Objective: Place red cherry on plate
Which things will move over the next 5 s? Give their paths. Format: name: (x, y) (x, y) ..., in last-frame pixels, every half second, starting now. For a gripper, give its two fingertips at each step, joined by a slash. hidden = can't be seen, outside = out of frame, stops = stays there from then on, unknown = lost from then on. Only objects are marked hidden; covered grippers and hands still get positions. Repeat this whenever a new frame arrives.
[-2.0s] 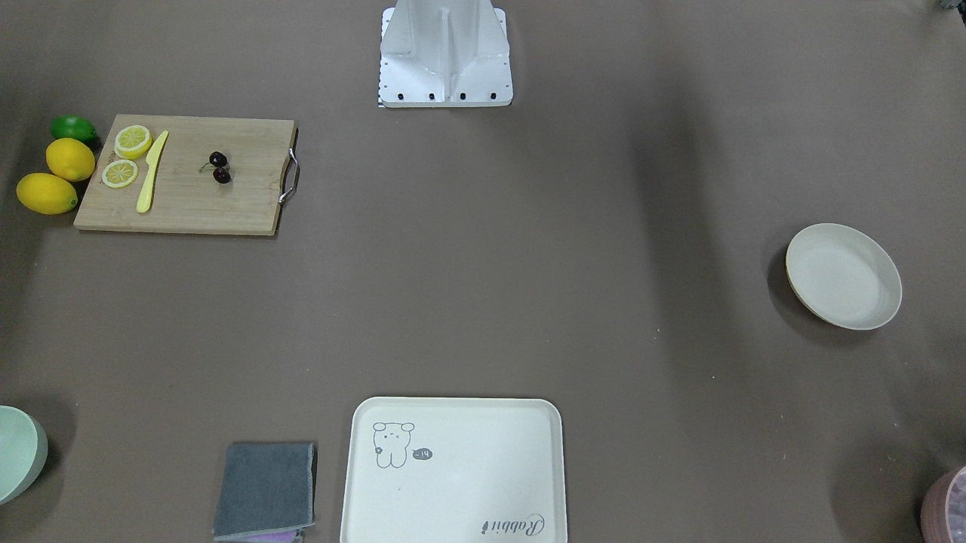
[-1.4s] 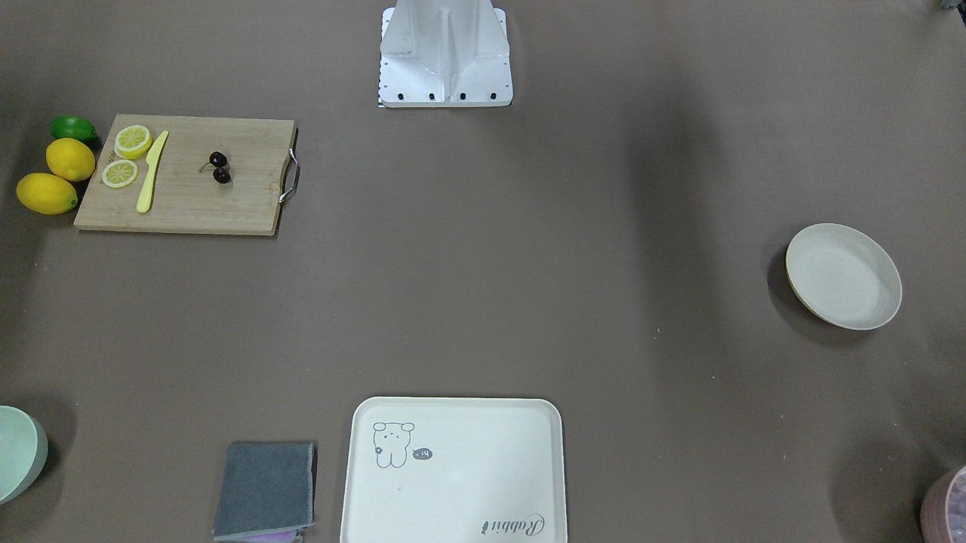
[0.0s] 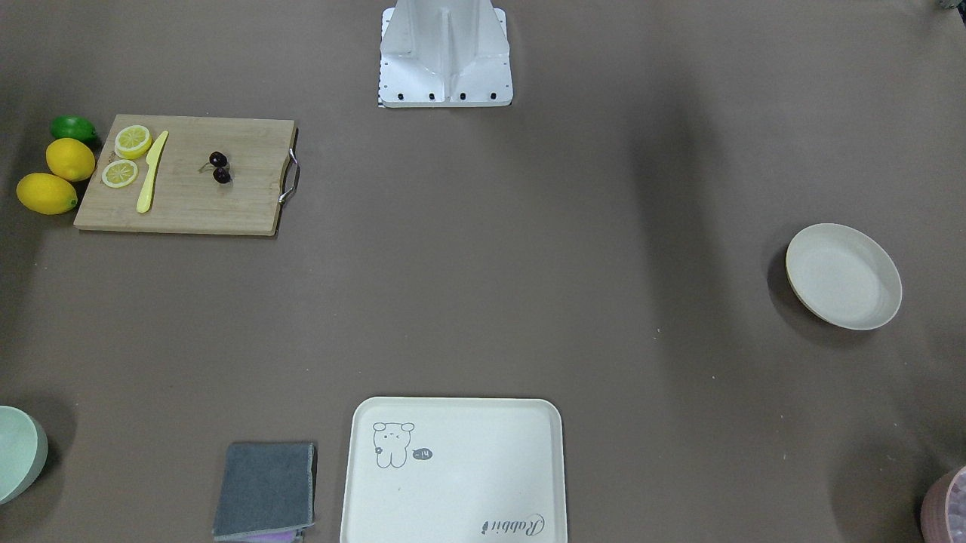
round cream plate: (844, 276) (844, 276) (844, 276) (844, 276) (844, 276) (844, 278) (845, 280) (817, 288) (750, 301) (575, 265) (464, 244)
robot's left gripper: outside outside outside/(954, 229) (955, 279)/(905, 266) (913, 276)/(867, 263) (898, 274)/(865, 264) (886, 277)/(882, 276) (914, 301)/(911, 301) (810, 299)/(808, 299) (607, 256)/(605, 257) (516, 237)/(514, 237)

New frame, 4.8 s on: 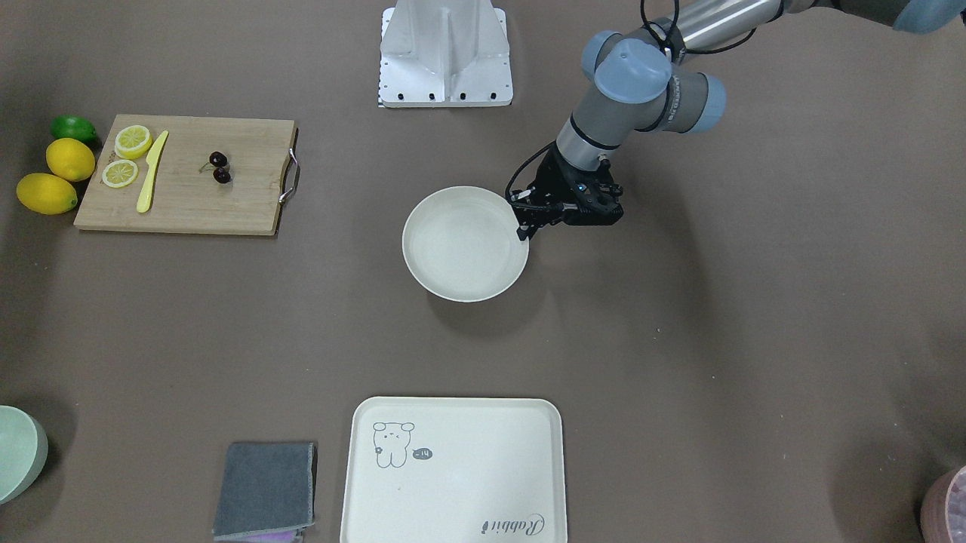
pair of dark red cherries: (219, 167) (219, 167) (219, 167) (219, 167) (219, 167) (219, 167) (219, 167) (219, 167) (251, 174) (302, 185) (352, 196)
robot's left gripper: (527, 238)/(524, 238) (516, 241)/(513, 241) (553, 259)/(510, 260) (618, 295)/(565, 293) (679, 312)/(624, 310) (706, 310)/(649, 304) (712, 307)/(656, 302) (714, 307)/(658, 302) (712, 306)/(657, 301) (729, 310)/(672, 306) (827, 306)/(771, 304)
robot's right gripper: outside outside (28, 189)/outside (164, 194)/(112, 192) (257, 176)/(208, 178) (257, 164)/(208, 172) (251, 170)/(202, 179) (242, 178)/(212, 183) (228, 180)/(217, 182) (248, 182)/(236, 184) (349, 201)/(336, 203)

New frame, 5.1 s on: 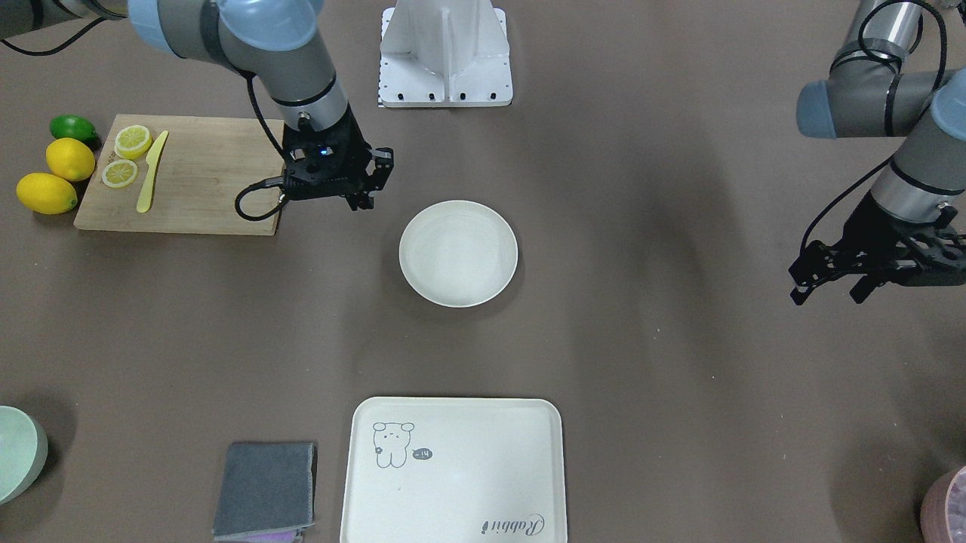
pair of dark red cherries: (362, 198) (392, 212) (422, 227) (452, 241) stops
robot's left gripper: (848, 301)/(793, 302) (954, 280)/(897, 285) outside/(933, 269) outside/(948, 245) outside/(956, 225) outside/(953, 221) outside/(957, 213) outside/(964, 202) outside outside outside
robot's right gripper: (369, 208)/(356, 210) (447, 244)/(435, 246) (471, 248)/(454, 251) (435, 224)/(375, 229) (195, 221)/(120, 228) outside outside outside stops

